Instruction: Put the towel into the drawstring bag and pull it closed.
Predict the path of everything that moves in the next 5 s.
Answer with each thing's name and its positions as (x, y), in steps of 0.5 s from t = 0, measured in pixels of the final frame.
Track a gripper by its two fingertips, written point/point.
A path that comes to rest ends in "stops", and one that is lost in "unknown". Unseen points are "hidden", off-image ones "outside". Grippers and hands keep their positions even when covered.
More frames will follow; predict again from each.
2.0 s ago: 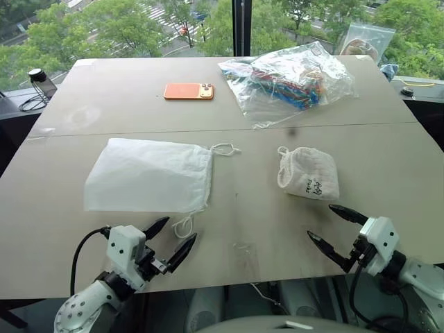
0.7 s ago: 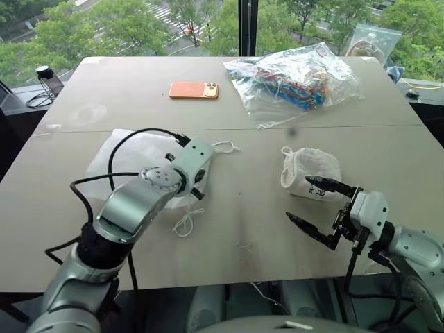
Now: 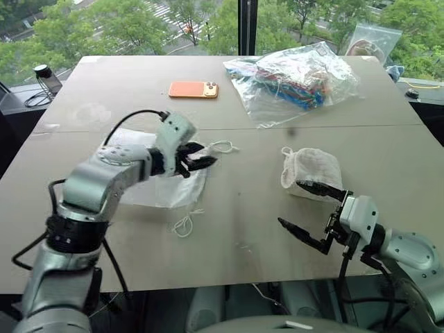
white drawstring bag: (149, 169) (150, 168) (150, 157) (149, 146) (156, 148) (162, 149) (169, 150) (178, 148) (191, 145) (194, 144) (203, 117)
folded cream towel with black lettering: (309, 173) (309, 173) (309, 173) (309, 173) (310, 174) (312, 176) (313, 178) (277, 177) (237, 177) (231, 189) (223, 186)
left gripper: (205, 147)/(217, 160) (201, 169)/(211, 175) (189, 166)/(196, 170) (177, 162)/(181, 166) (184, 163)/(187, 166) (194, 159)/(196, 162) (203, 155)/(205, 157) (211, 150)/(213, 152) (221, 145)/(222, 148) (222, 145)/(224, 148) (230, 157)/(232, 160)
right gripper: (296, 182)/(277, 218) (296, 182)/(280, 219) (297, 179)/(280, 216) (297, 177)/(280, 213) (299, 178)/(285, 208) (308, 176)/(299, 196) (318, 175)/(313, 184) (285, 170)/(277, 179) (250, 165)/(239, 176) (248, 173)/(237, 187) (232, 169)/(224, 179)

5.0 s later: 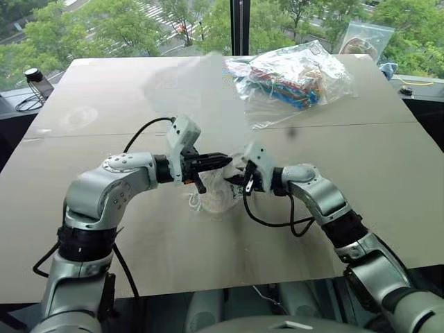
white drawstring bag: (203, 117) (202, 109) (186, 97) (197, 121) (202, 135) (200, 130) (197, 129) (190, 117) (196, 108) (203, 108) (214, 135)
folded cream towel with black lettering: (223, 186) (234, 163) (236, 142) (234, 163) (237, 185) (236, 181) (232, 182) (229, 155) (240, 143) (246, 142) (257, 181)
left gripper: (230, 157)/(232, 160) (219, 164)/(221, 166) (245, 155)/(247, 157) (238, 171)/(240, 173) (236, 169)/(238, 171) (235, 170)/(237, 172) (232, 170)/(235, 172) (227, 171)/(228, 173) (235, 168)/(238, 170) (250, 172)/(252, 174) (243, 171)/(245, 173)
right gripper: (232, 169)/(224, 179) (246, 159)/(242, 163) (252, 146)/(249, 151) (246, 165)/(242, 171) (244, 177)/(237, 181) (248, 169)/(234, 177) (242, 180)/(231, 186) (244, 164)/(239, 168) (255, 152)/(251, 155) (259, 151)/(255, 155) (262, 173)/(249, 182)

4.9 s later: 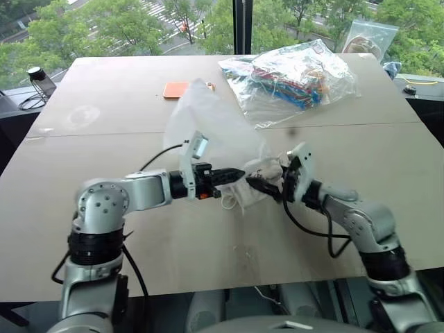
white drawstring bag: (214, 135) (216, 134) (201, 130) (208, 134) (206, 144) (204, 145) (203, 145) (203, 144) (223, 140) (231, 136) (232, 115)
folded cream towel with black lettering: (257, 181) (253, 181) (233, 158) (230, 159) (223, 164) (222, 165) (222, 165) (223, 164) (234, 161) (237, 156) (234, 127)
left gripper: (243, 171)/(246, 173) (239, 167)/(241, 169) (245, 168)/(247, 170) (247, 164)/(249, 166) (239, 162)/(241, 164) (236, 161)/(238, 163) (234, 160)/(236, 162) (230, 157)/(232, 160) (218, 152)/(226, 160) (204, 180)/(220, 198) (171, 124)/(180, 133)
right gripper: (258, 173)/(246, 179) (279, 173)/(261, 192) (244, 162)/(241, 167) (248, 165)/(243, 171) (258, 173)/(249, 185) (261, 170)/(253, 180) (262, 164)/(257, 170) (266, 162)/(263, 165) (278, 161)/(275, 164) (279, 151)/(275, 154) (293, 93)/(289, 96)

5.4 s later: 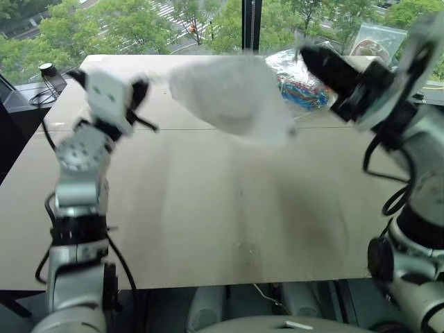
white drawstring bag: (234, 97) (202, 114) (194, 121) (212, 108) (214, 111) (217, 106) (220, 106) (240, 122) (254, 151) (244, 163) (235, 162)
folded cream towel with black lettering: (231, 104) (207, 133) (212, 139) (221, 139) (222, 139) (225, 137) (223, 135) (233, 138) (248, 153) (245, 167) (238, 168)
left gripper: (144, 79)/(148, 82) (100, 72)/(104, 75) (137, 75)/(141, 78) (215, 76)/(219, 80) (221, 53)/(223, 56) (223, 13)/(225, 14) (234, 45)/(236, 47) (257, 121)/(259, 123) (238, 173)/(239, 176) (200, 175)/(201, 177) (188, 153)/(190, 155)
right gripper: (305, 46)/(300, 50) outside (395, 69)/(386, 73) (262, 102)/(244, 121) (244, 91)/(225, 110) (234, 116)/(217, 135) (234, 135)/(219, 153) (276, 132)/(262, 146) (324, 123)/(307, 137) (309, 158)/(296, 176) (288, 178)/(278, 196)

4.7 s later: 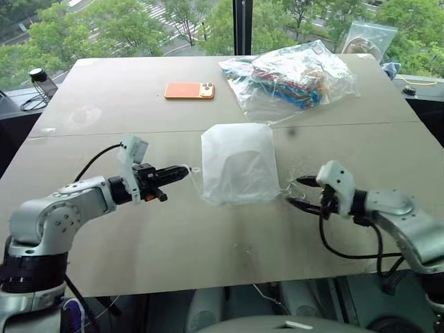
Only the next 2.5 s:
white drawstring bag: (239, 165) (232, 160) (230, 158) (235, 146) (247, 117) (252, 106)
folded cream towel with black lettering: (243, 171) (235, 166) (231, 163) (236, 152) (246, 127) (250, 117)
left gripper: (189, 168)/(191, 170) (187, 143)/(189, 146) (187, 135)/(189, 138) (177, 122)/(179, 124) (161, 102)/(164, 105) (155, 96)/(158, 99)
right gripper: (296, 180)/(286, 199) (282, 176)/(272, 194) (271, 193)/(265, 207) (298, 178)/(295, 183) (355, 117)/(353, 122) (386, 92)/(384, 96)

